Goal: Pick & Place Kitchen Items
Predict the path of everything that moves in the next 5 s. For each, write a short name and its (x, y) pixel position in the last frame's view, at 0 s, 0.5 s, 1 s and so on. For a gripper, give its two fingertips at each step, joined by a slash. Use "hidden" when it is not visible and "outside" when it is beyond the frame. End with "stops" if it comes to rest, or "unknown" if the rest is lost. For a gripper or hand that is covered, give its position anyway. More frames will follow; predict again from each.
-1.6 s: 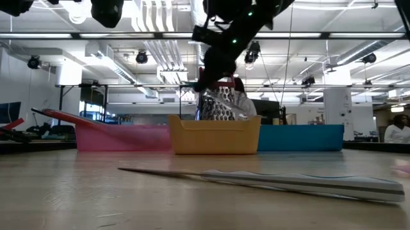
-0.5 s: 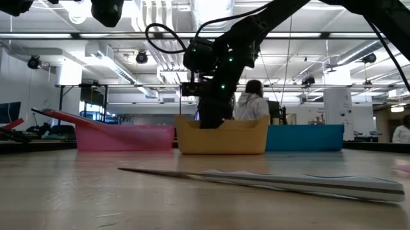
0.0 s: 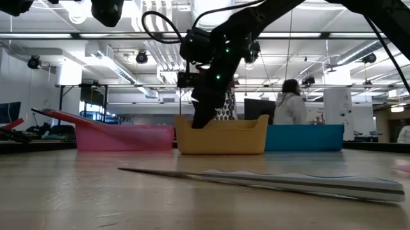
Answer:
white-handled knife: (282, 183) (282, 183) (282, 183) (282, 183) (282, 183) (282, 183) (282, 183) (280, 182) (276, 184) (292, 148) (313, 103)
robot's right gripper: (191, 133)/(194, 131) (204, 103)/(207, 105) (228, 55)/(227, 62) (303, 6)/(294, 22) outside/(310, 8) (334, 70)/(321, 93) (327, 160)/(318, 162) (326, 220)/(318, 204) outside (360, 126)/(358, 127) (359, 53)/(358, 53)

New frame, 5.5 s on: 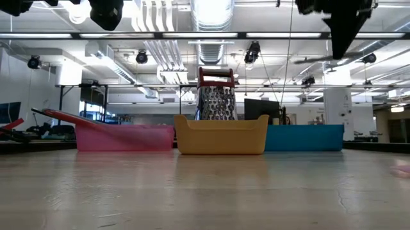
white-handled knife: (334, 57) (320, 84) (301, 109) (300, 130) hidden hidden hidden hidden hidden hidden hidden
robot's right gripper: (338, 58)/(338, 58) (326, 81)/(327, 81) (318, 104)/(318, 103) (314, 125)/(314, 124) (318, 136)/(318, 136) (318, 140)/(319, 136) (306, 125)/(308, 121) (308, 75)/(310, 74) (329, 30)/(333, 38) (409, 39)/(405, 49) outside

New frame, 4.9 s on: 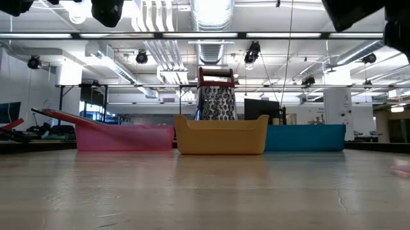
pink sponge dish wand: hidden hidden hidden (402, 159) (386, 136) (359, 97) (318, 77) (275, 81) (232, 77) (220, 91) (217, 109)
robot's right gripper: outside outside outside outside outside (378, 92)/(377, 93) (290, 81)/(290, 82) (252, 84)/(252, 84) (213, 71)/(214, 72) (204, 82)/(205, 83) (206, 100)/(207, 100)

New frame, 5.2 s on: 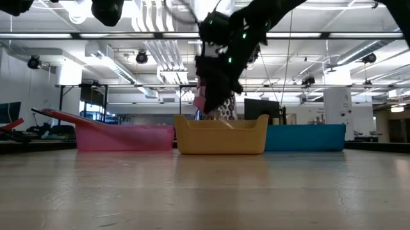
robot's right gripper: (204, 108)/(205, 108) (205, 139)/(205, 139) (205, 145)/(206, 145) (201, 128)/(206, 129) (199, 77)/(204, 80) (210, 32)/(210, 32) (233, 27)/(233, 27) (256, 31)/(256, 31) (289, 48)/(289, 48) (306, 71)/(306, 71) (315, 101)/(315, 101)

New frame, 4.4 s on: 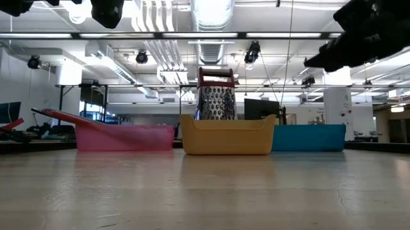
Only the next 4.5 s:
robot's left gripper: outside outside outside outside (101, 10)/outside (99, 39)/(81, 27) (100, 44)/(81, 33) stops
robot's right gripper: (304, 63)/(304, 63) (313, 96)/(313, 96) (318, 107)/(318, 107) stops

